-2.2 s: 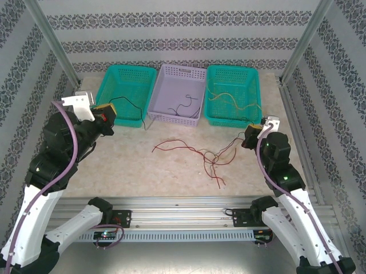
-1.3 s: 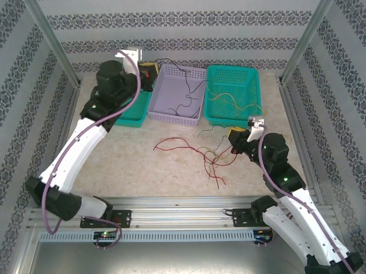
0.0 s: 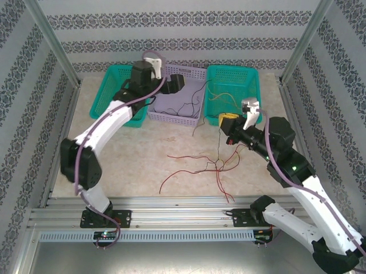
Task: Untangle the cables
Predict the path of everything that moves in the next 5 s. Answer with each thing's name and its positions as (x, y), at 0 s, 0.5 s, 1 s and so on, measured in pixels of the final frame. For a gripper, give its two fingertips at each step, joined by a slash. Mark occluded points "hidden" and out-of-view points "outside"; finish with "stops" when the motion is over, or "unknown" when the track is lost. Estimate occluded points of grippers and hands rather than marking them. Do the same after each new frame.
black cable: (214, 135) (196, 115) (186, 104) (184, 99) (185, 94) (209, 88) (247, 78) (268, 84) (298, 92) (242, 77) (201, 46)
yellow cable: (224, 158) (215, 144) (210, 136) (207, 134) (204, 129) (196, 117) (186, 103) (182, 102) (169, 100) (138, 102) (145, 103)
red cable: (199, 171) (186, 162) (180, 159) (177, 158) (175, 157) (171, 146) (150, 134) (138, 134) (130, 136) (132, 122) (133, 118)
red cable: (209, 170) (197, 160) (190, 154) (187, 150) (184, 144) (176, 129) (157, 118) (147, 119) (141, 120) (137, 108) (134, 105)
red cable: (228, 167) (216, 152) (209, 145) (204, 143) (199, 140) (187, 129) (161, 119) (148, 120) (136, 119) (132, 109) (132, 105)
robot's left gripper: (166, 79)/(182, 79) (160, 111)/(172, 110) (167, 142)/(176, 144) (171, 154)/(180, 157) (182, 152)/(187, 154) (173, 139)/(174, 139) (142, 126)/(142, 126) (132, 126)/(132, 126) (122, 127)/(122, 127) (128, 116)/(128, 116) (124, 113)/(124, 113)
robot's right gripper: (220, 116)/(220, 116) (201, 94)/(201, 94) (194, 75)/(194, 75) (190, 69)/(190, 69) (188, 70)/(188, 70) (233, 60)/(233, 60) (280, 63)/(280, 63) (310, 73)/(310, 73) (341, 80)/(341, 80) (256, 51)/(256, 51) (212, 21)/(212, 21)

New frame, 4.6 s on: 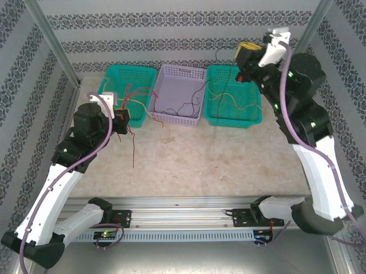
black cable: (226, 73) (194, 40) (179, 61) (174, 80) (176, 92) (178, 105) (178, 106) (178, 106) (178, 106) (179, 106) (182, 104)
yellow cable: (130, 103) (149, 103) (152, 109) (154, 107) (154, 108) (154, 108) (151, 109) stops
robot's right gripper: (242, 45)/(242, 45) (206, 16)/(206, 16) (189, 30)/(189, 30) (191, 47)/(191, 47) (189, 66)/(198, 66) (188, 67)/(199, 67) (173, 107)/(183, 104) (163, 122)/(172, 119) (142, 125)/(149, 122) (133, 129)/(138, 124) (129, 123)/(130, 123)

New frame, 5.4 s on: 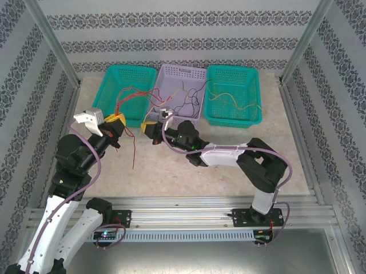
black cable: (184, 103) (187, 101) (189, 99) (190, 97) (189, 94) (188, 94) (188, 92) (187, 87) (186, 85) (185, 91) (184, 97)
yellow cable: (161, 104) (162, 106) (163, 103) (163, 91) (155, 77) (149, 72) (146, 67) (143, 57) (144, 52) (167, 64) (189, 76)
red cable: (132, 117) (125, 115) (121, 114) (119, 114) (119, 115) (123, 115) (127, 116) (131, 116) (135, 116) stops
red cable: (134, 106) (128, 103) (123, 101) (117, 102) (116, 103) (120, 103) (126, 103) (132, 103) (137, 103) stops
red cable: (129, 106) (119, 105) (112, 105) (110, 105) (110, 105) (115, 105) (120, 105) (124, 105) (127, 105) stops
robot's left gripper: (123, 115)/(123, 115) (113, 112)/(113, 112) (108, 112)/(108, 112) (109, 112)/(109, 112) (111, 113)/(111, 113) (114, 113)/(114, 113) (122, 113)/(122, 113) (125, 113)/(126, 113) stops
robot's right gripper: (143, 124)/(143, 124) (168, 114)/(168, 114) (181, 98)/(181, 98) (181, 80)/(181, 80) (167, 64)/(167, 64) (166, 54)/(166, 54) (163, 62)/(163, 62) (162, 48)/(162, 48) (155, 41)/(155, 41) (174, 76)/(174, 76) (206, 75)/(206, 75)

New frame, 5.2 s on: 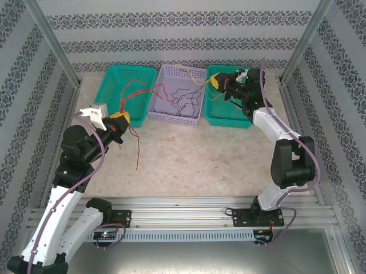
yellow cable: (198, 81) (210, 87) (222, 94) (224, 96) (225, 94) (222, 89) (220, 86) (221, 86) (221, 86) (222, 86) (223, 88)
robot's right gripper: (212, 77)/(212, 77) (233, 88)/(233, 88) (236, 100)/(236, 100) (239, 106)/(239, 106) (242, 105)/(242, 105) (235, 99)/(241, 103) (227, 83)/(234, 89) (222, 76)/(231, 79) (228, 80)/(237, 82) (235, 88)/(236, 89) (239, 100)/(239, 100)

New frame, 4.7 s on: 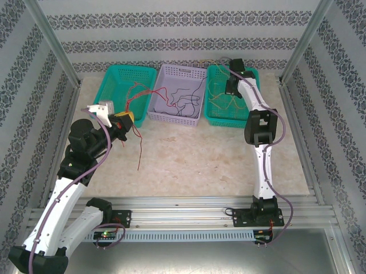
yellow cable: (221, 84) (224, 91) (224, 91) (224, 91) (226, 91) (228, 94) (226, 95) stops
red cable: (138, 118) (138, 118) (138, 118) (138, 118) (138, 118) (138, 117) (138, 117) (138, 117) (138, 117) (152, 123) (164, 128)
red cable: (141, 104) (141, 104) (141, 104) (141, 104) (141, 104) (141, 104) (141, 104) (141, 104) (141, 104) (156, 110) (168, 115)
red cable: (132, 106) (132, 106) (132, 106) (132, 106) (132, 106) (132, 106) (132, 106) (132, 106) (132, 106) (148, 111) (162, 115)
robot's left gripper: (131, 113)/(131, 113) (131, 113)/(131, 113) (131, 113)/(131, 113) (131, 113)/(131, 113) (131, 113)/(131, 113) (131, 113)/(131, 113) (130, 113)/(131, 113) (130, 113)/(130, 113) (131, 113)/(131, 113) (140, 114)/(140, 114) (160, 118)/(160, 118)
robot's right gripper: (236, 92)/(236, 92) (243, 94)/(243, 94) (239, 93)/(242, 93) (232, 88)/(240, 89) (239, 98)/(239, 98) (245, 83)/(245, 83) (235, 105)/(235, 105) (233, 111)/(233, 111) (232, 106)/(239, 107) (223, 90)/(233, 92) (187, 116)/(194, 114)

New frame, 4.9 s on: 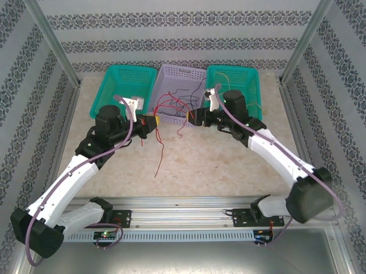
red cable: (164, 128) (167, 130) (169, 132) (171, 135) (173, 139) (174, 141) (187, 145) (192, 147) (195, 149) (197, 151) (198, 151)
red cable: (168, 115) (171, 115) (174, 117) (175, 120) (177, 124) (177, 126) (182, 133) (181, 133) (177, 131) (173, 130) (172, 130)
red cable: (161, 115) (165, 117) (168, 119) (170, 122) (172, 127) (172, 129) (173, 136) (166, 128) (156, 115) (147, 102) (124, 74)
robot's left gripper: (159, 118)/(159, 118) (164, 121)/(164, 121) (166, 125)/(166, 125) (171, 129)/(171, 129) (172, 129)/(172, 129) (175, 134)/(175, 134) (171, 133)/(177, 135) (169, 136)/(178, 139) (179, 131)/(184, 135) (162, 112)/(162, 113) (125, 75)/(125, 75)
robot's right gripper: (187, 114)/(194, 113) (188, 126)/(194, 123) (187, 123)/(194, 120) (177, 124)/(185, 122) (177, 116)/(184, 115) (172, 115)/(174, 115) (184, 107)/(185, 107) (191, 97)/(191, 96) (171, 101)/(172, 101) (187, 99)/(193, 99) (204, 113)/(212, 110)

